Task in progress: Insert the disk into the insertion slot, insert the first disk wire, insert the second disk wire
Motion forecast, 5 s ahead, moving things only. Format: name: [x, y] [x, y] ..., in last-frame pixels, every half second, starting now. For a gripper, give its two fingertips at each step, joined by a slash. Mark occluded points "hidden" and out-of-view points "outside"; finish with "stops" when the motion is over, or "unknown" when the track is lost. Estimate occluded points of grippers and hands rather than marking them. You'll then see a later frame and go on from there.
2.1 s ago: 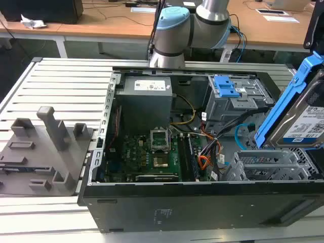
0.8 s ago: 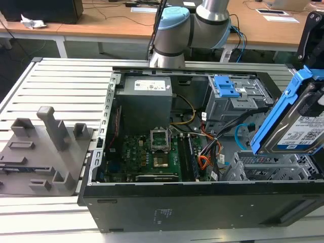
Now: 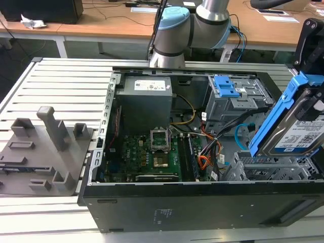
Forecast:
hard disk in blue caddy: [305, 117] [303, 119] [301, 119] [298, 115] [296, 113] [295, 114] [294, 115] [293, 117] [291, 118] [290, 119] [289, 121]
gripper: [292, 102]/[302, 116] [291, 105]/[300, 118] [288, 103]/[297, 116] [284, 97]/[293, 109] [284, 97]/[292, 109] [283, 99]/[291, 111] [281, 100]/[290, 113] [281, 102]/[289, 114] [280, 103]/[288, 115] [278, 105]/[286, 117] [277, 107]/[285, 119]

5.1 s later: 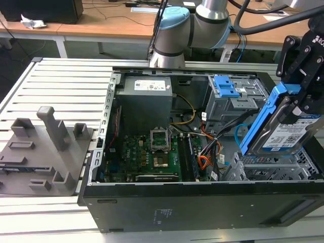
hard disk in blue caddy: [289, 121] [288, 123] [287, 130] [284, 133] [282, 136] [280, 139] [279, 141] [277, 143] [272, 150] [266, 159] [260, 168]
gripper: [277, 107]/[285, 119] [276, 110]/[284, 122] [275, 115]/[283, 127] [273, 118]/[281, 130] [271, 121]/[278, 134] [269, 125]/[276, 137] [267, 128]/[273, 140] [265, 130]/[271, 143] stops

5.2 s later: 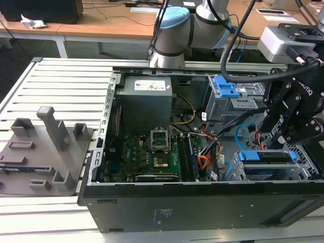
gripper: [264, 129]/[272, 145] [265, 133]/[270, 142] [268, 137]/[268, 137] [269, 137]/[269, 137] [277, 137]/[277, 137] [274, 142]/[274, 142] [272, 145]/[272, 146] stops

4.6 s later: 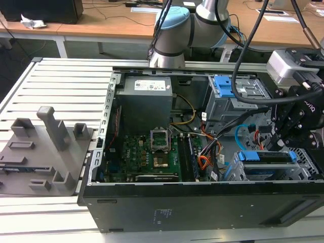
gripper: [272, 146]/[272, 146] [271, 145]/[272, 147] [269, 141]/[275, 152] [263, 129]/[268, 139] [258, 120]/[263, 130] [259, 118]/[264, 128] [261, 119]/[266, 129] [260, 121]/[265, 130] [261, 121]/[266, 131] [262, 125]/[264, 128] [262, 125]/[264, 128]

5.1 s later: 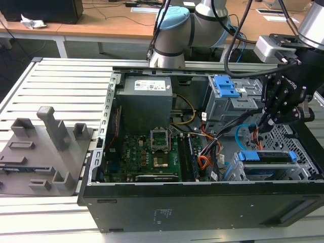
red and orange disk power cable with black connector: [258, 136] [260, 137] [261, 138] [262, 139] [263, 140] [263, 141] [264, 142] [265, 143] [266, 144] [267, 145] [268, 146]
gripper: [262, 125]/[264, 128] [265, 125]/[267, 127] [267, 128]/[268, 130] [268, 130]/[270, 133] [270, 133]/[271, 135] [271, 135]/[273, 138] [272, 137]/[273, 139] [272, 139]/[274, 141] [275, 143]/[276, 146] [276, 146]/[277, 148] [276, 146]/[278, 149]

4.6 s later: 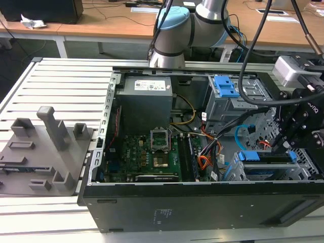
gripper: [276, 146]/[278, 148] [276, 147]/[278, 149] [276, 148]/[278, 151] [276, 150]/[278, 153] [276, 150]/[278, 153] [275, 149]/[279, 155] [280, 143]/[284, 149] [285, 136]/[289, 142] [286, 136]/[289, 142] [287, 139]/[288, 139] [288, 139]/[288, 139]

